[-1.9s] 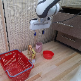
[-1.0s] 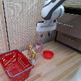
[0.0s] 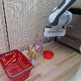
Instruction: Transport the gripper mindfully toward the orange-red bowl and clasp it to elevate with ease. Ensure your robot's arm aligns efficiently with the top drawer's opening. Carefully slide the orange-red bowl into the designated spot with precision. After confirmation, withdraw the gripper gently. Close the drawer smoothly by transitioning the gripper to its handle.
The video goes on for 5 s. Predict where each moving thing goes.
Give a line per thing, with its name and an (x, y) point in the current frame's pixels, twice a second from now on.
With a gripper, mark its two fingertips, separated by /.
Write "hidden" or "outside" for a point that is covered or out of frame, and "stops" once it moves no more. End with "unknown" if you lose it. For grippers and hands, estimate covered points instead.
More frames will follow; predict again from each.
orange-red bowl: (48, 55) (48, 55) (48, 55) (48, 55) (48, 55) (50, 55) (49, 54) (47, 49) (48, 42) (47, 36) (48, 28)
blue-tipped robot gripper: (49, 42)/(58, 42) (50, 47)/(58, 47) (50, 51)/(59, 51) (51, 54)/(59, 55) (51, 56)/(58, 57) (53, 56)/(56, 57) (53, 55)/(55, 56) (51, 50)/(53, 51) (52, 43)/(53, 44) (52, 37)/(53, 38) (53, 29)/(54, 30)

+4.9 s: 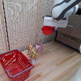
orange-red bowl: (48, 30) (48, 21) (49, 13) (51, 6) (56, 1) (63, 0) (70, 0) (73, 2) (73, 6) hidden hidden
blue-tipped robot gripper: (53, 31)/(54, 32) (53, 22)/(55, 23) (54, 13)/(56, 15) (57, 6)/(58, 7) outside outside (79, 1)/(80, 2) (79, 2)/(80, 4) (78, 6)/(80, 8) (76, 9)/(80, 10) (73, 8)/(80, 8)

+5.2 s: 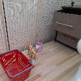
blue-tipped robot gripper: (72, 6)/(80, 7) (69, 4)/(80, 4) (67, 3)/(79, 2) (67, 3)/(77, 1) (67, 3)/(78, 0) (66, 4)/(76, 0) (62, 8)/(72, 3) (60, 13)/(70, 7) (60, 17)/(69, 11) (60, 21)/(68, 16) (61, 26)/(69, 22)

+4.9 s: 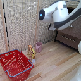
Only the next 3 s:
brown fabric drawer: (68, 23) (68, 23) (68, 23) (69, 22) (69, 21) (71, 20) (73, 20)
blue-tipped robot gripper: (61, 25)/(69, 21) (62, 28)/(70, 23) (63, 27)/(71, 23) (64, 26)/(72, 22) (66, 25)/(73, 21) (68, 24)/(76, 20) (72, 23)/(79, 19)

